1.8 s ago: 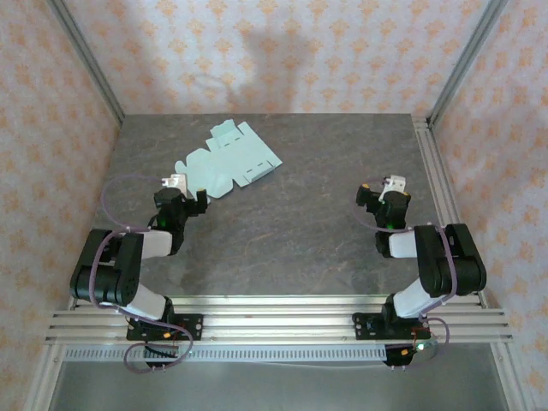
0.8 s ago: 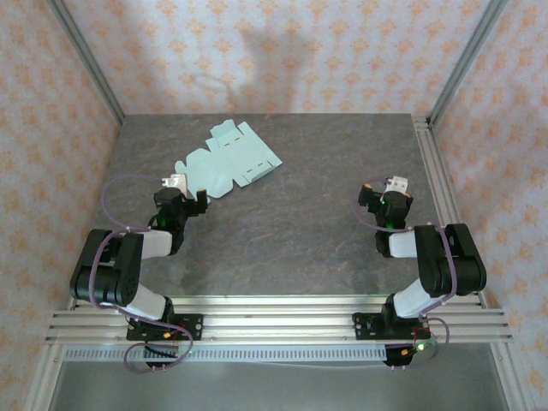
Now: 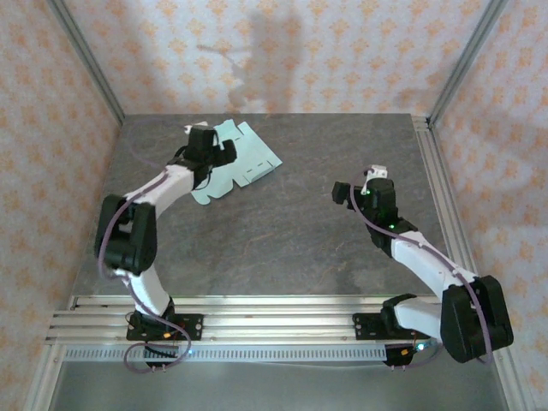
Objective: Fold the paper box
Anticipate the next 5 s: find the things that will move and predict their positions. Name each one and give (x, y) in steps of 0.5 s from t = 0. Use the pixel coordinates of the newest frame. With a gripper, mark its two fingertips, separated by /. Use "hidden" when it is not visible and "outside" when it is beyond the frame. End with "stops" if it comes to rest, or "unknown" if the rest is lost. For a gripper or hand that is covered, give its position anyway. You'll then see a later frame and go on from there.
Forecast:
light blue paper box blank: (228, 162) (230, 163) (236, 178) (240, 207) (241, 214) (241, 215) (241, 215) (241, 214) (241, 218) (240, 227) (242, 226)
robot's left gripper: (199, 155)/(227, 147) (226, 172)/(243, 167) (231, 187)/(247, 184) (236, 220)/(252, 217) (235, 225)/(251, 222) (235, 225)/(251, 222) (235, 225)/(251, 222) (235, 225)/(252, 222) (231, 217)/(251, 214) (232, 178)/(257, 172) (241, 160)/(261, 155)
robot's right gripper: (341, 183)/(370, 188) (332, 188)/(360, 192) (327, 180)/(354, 186) (306, 183)/(329, 187) (281, 184)/(297, 188) (278, 193)/(287, 196) (278, 197)/(280, 198) (281, 208)/(281, 208) stops

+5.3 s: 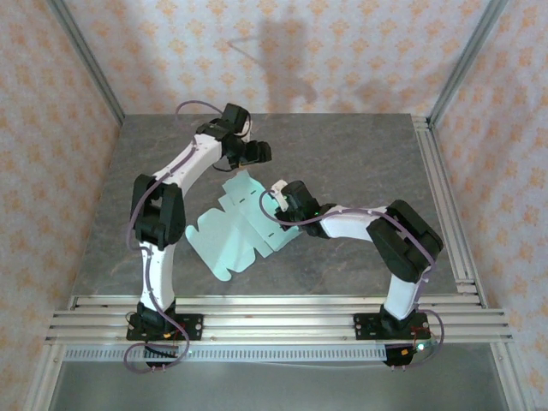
robot's left gripper: (248, 162)/(267, 158) (255, 173)/(273, 170) (256, 182)/(273, 180) (259, 184)/(269, 183) (263, 184)/(267, 183) (264, 185)/(269, 182) (265, 185)/(269, 182) (262, 186)/(272, 179) (226, 176)/(254, 163) (213, 188)/(237, 178) (228, 185)/(248, 176)

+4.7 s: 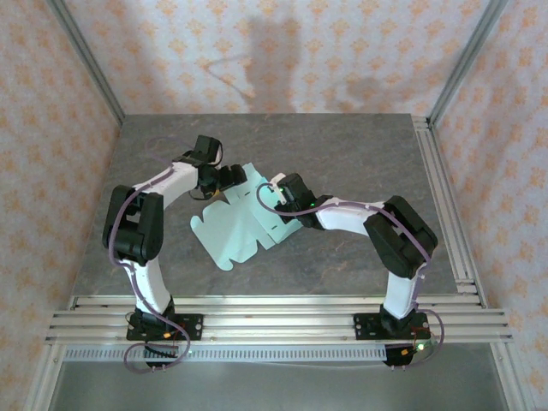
robot's left gripper: (220, 190)/(242, 180) (230, 184)/(250, 175) (223, 190)/(245, 182) (237, 190)/(252, 186) (243, 199)/(257, 195) (243, 203)/(257, 199) (232, 188)/(249, 183) (219, 195)/(242, 190) stops

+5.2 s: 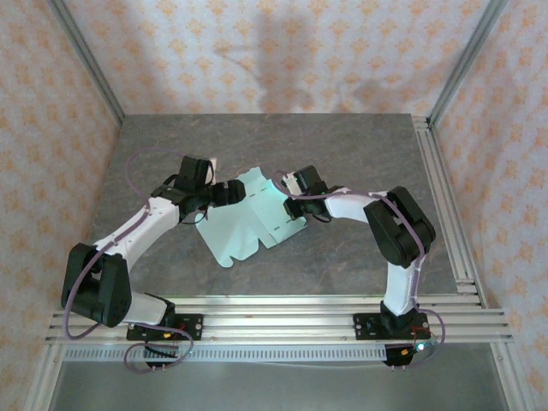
light blue paper box blank: (247, 216) (247, 216) (247, 216) (251, 217) (254, 218) (258, 215) (264, 209) (267, 209) (266, 211) (264, 214) (263, 216)
robot's left gripper: (217, 196)/(241, 191) (217, 196)/(242, 191) (218, 197)/(242, 192) (218, 197)/(242, 192) (214, 195)/(241, 189) (197, 197)/(224, 186) (190, 195)/(215, 180) (193, 189)/(217, 174) (202, 173)/(224, 163) (226, 167)/(241, 160) (234, 178)/(249, 172)
robot's right gripper: (288, 207)/(290, 206) (287, 207)/(291, 204) (287, 207)/(290, 205) (288, 206)/(288, 206) (294, 204)/(294, 204) (297, 197)/(297, 196) (296, 189)/(296, 188) (295, 186)/(295, 186) (294, 188)/(294, 187) stops

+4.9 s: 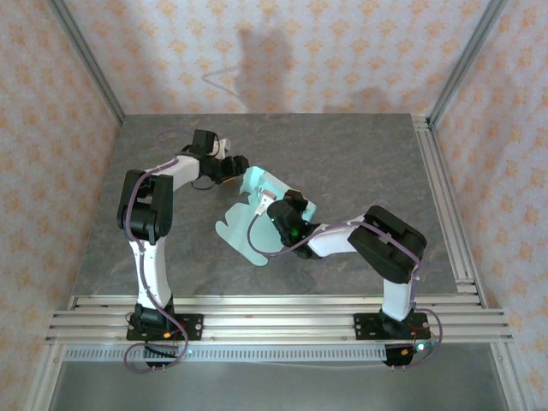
light blue paper box blank: (263, 216) (263, 216) (262, 216) (261, 217) (260, 218) (258, 220) (258, 219) (257, 216) (256, 214) (257, 211) (260, 205)
robot's left gripper: (234, 175)/(248, 169) (232, 183)/(247, 177) (237, 189)/(252, 185) (236, 188)/(251, 186) (235, 186)/(250, 185) (232, 188)/(248, 187) (233, 188)/(247, 188) (235, 187)/(248, 186) (234, 187)/(247, 187) (234, 187)/(247, 187) (226, 188)/(240, 186)
robot's right gripper: (292, 191)/(293, 191) (292, 190)/(292, 190) (291, 189)/(291, 189) (289, 189)/(289, 188) (288, 189)/(288, 189) (287, 190)/(288, 190) (286, 189)/(286, 188) (285, 186)/(285, 186) (284, 185)/(284, 185) (284, 182)/(284, 182) (281, 175)/(281, 175)

